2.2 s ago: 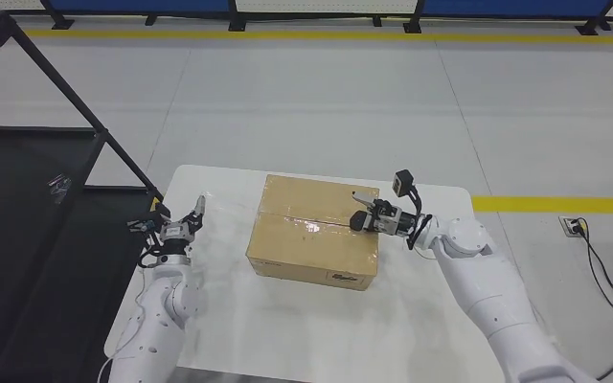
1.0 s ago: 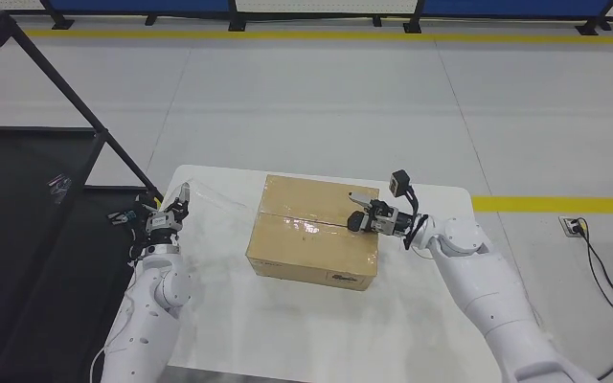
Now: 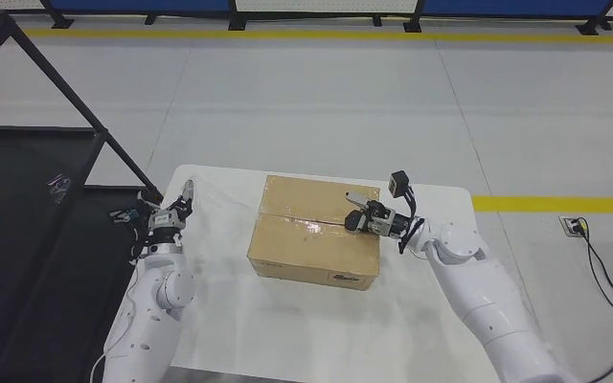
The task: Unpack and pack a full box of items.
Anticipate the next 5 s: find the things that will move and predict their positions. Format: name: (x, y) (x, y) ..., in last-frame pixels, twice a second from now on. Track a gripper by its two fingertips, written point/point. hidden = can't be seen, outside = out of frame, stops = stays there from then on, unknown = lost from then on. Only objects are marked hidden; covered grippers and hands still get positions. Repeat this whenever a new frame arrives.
clear packing tape strip: (231, 200) (236, 197) (242, 196) (252, 198) (264, 199) (279, 201) (292, 203) (306, 208) (314, 213) stops
robot's left gripper: (142, 194)/(193, 181) (140, 179)/(194, 167) (156, 169)/(213, 162) (180, 160)/(240, 160) (219, 157)/(280, 167) (248, 162)/(307, 178) (269, 165)/(327, 186) (291, 171)/(346, 196) (301, 172)/(355, 201) (311, 177)/(364, 209) (233, 149)/(294, 171)
robot's right gripper: (348, 192)/(348, 220) (350, 193)/(349, 222) (352, 192)/(350, 221) (365, 189)/(356, 217) (394, 191)/(378, 218) (402, 196)/(385, 223) (410, 199)/(392, 227) (420, 201)/(399, 228) (420, 201)/(399, 228) (422, 202)/(400, 229) (422, 204)/(406, 221)

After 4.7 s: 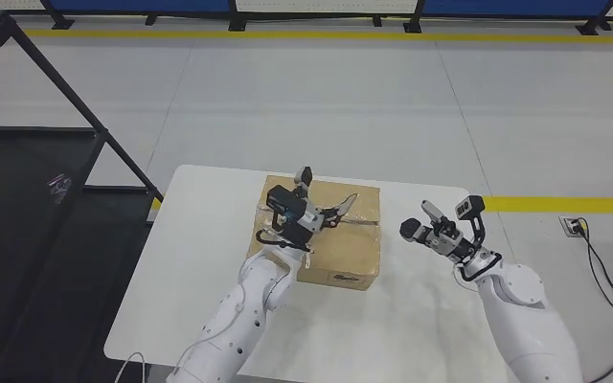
robot's left gripper: (302, 166)/(357, 197) (173, 165)/(232, 178) (158, 182)/(213, 190) (175, 182)/(228, 192) stops
robot's right gripper: (426, 201)/(403, 225) (424, 203)/(407, 220) (381, 227)/(392, 211) (334, 254)/(372, 213) (335, 248)/(378, 205) (346, 239)/(390, 200) (350, 230)/(396, 194) (350, 216)/(400, 184) (351, 210)/(401, 182) (366, 199)/(401, 184) (367, 207)/(385, 202)

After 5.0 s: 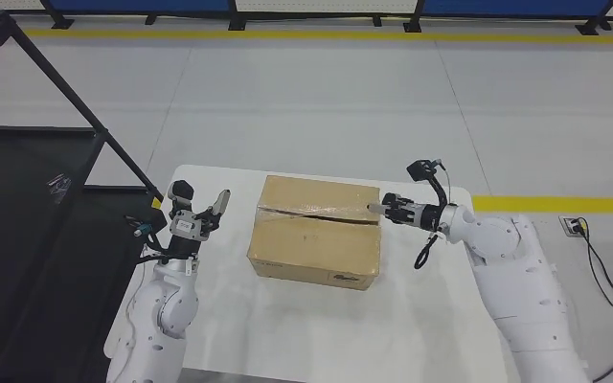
robot's left gripper: (177, 182)/(229, 193) (177, 182)/(229, 193) (177, 182)/(229, 192) (177, 182)/(229, 192) (211, 182)/(254, 199) (219, 180)/(260, 196) (255, 181)/(262, 181) (276, 194)/(276, 194) (288, 203)/(288, 203) stops
robot's right gripper: (367, 207)/(385, 202) (367, 201)/(380, 199) (373, 199)/(374, 199) (371, 195)/(371, 195) (365, 205)/(365, 205) (364, 213)/(364, 213) (361, 212)/(361, 212) (359, 212)/(359, 211) (360, 214)/(361, 214) (360, 215)/(367, 213) (370, 211)/(385, 206)

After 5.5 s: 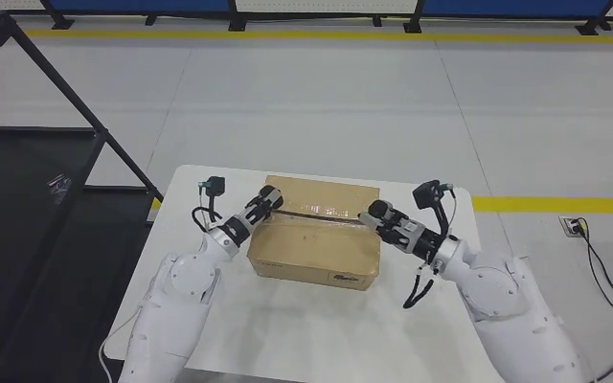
robot's left gripper: (279, 189)/(279, 189) (276, 189)/(277, 188) (273, 189)/(273, 189) (275, 187)/(275, 187) (289, 203)/(289, 203) (289, 198)/(289, 198) (286, 197)/(286, 197) (282, 194)/(282, 194) (272, 191)/(272, 191) (251, 193)/(251, 193) (246, 196)/(246, 195)
robot's right gripper: (357, 216)/(371, 207) (344, 202)/(352, 201) (348, 201)/(348, 201) (344, 204)/(345, 204) (343, 204)/(343, 204) (330, 214)/(331, 214) (323, 220)/(324, 220) (347, 224)/(348, 224) (370, 221)/(371, 221) (337, 219)/(338, 219) (328, 208)/(328, 208)

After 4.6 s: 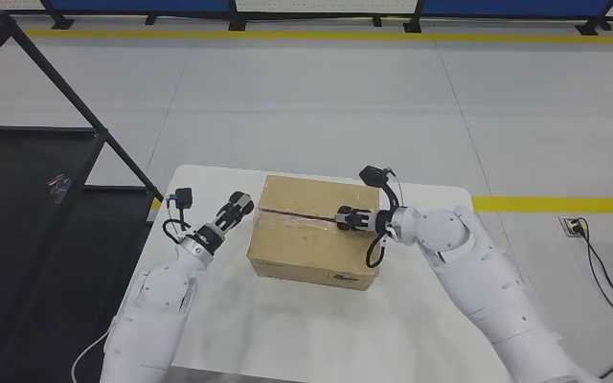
robot's left gripper: (248, 194)/(248, 194) (246, 196)/(246, 195) (245, 196)/(245, 196) (243, 196)/(243, 196) (234, 200)/(234, 200) (232, 201)/(232, 201) (238, 198)/(238, 198) (240, 195)/(240, 195) (243, 193)/(243, 193) (241, 189)/(241, 189) (227, 194)/(233, 183)
robot's right gripper: (334, 216)/(335, 216) (328, 203)/(329, 203) (324, 210)/(324, 210) (306, 213)/(306, 213) (277, 203)/(277, 202) (283, 210)/(283, 210) (304, 212)/(304, 212) (332, 215)/(332, 215) (364, 219)/(364, 219) (393, 220)/(393, 221) (397, 218)/(415, 225)

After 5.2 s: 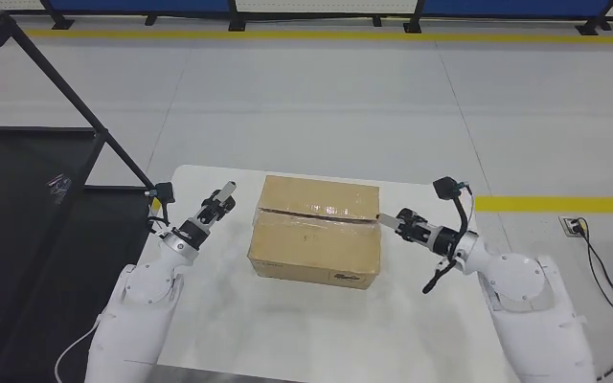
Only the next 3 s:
robot's left gripper: (226, 196)/(232, 183) (225, 197)/(232, 185) (222, 202)/(229, 190) (216, 203)/(222, 192) (219, 205)/(220, 194) (218, 200)/(219, 188) (217, 188)/(217, 177)
robot's right gripper: (378, 217)/(400, 218) (316, 222)/(318, 221) (304, 223)/(304, 223) (282, 222)/(283, 222) (269, 223)/(269, 223) (275, 197)/(276, 197) (362, 194)/(362, 193)

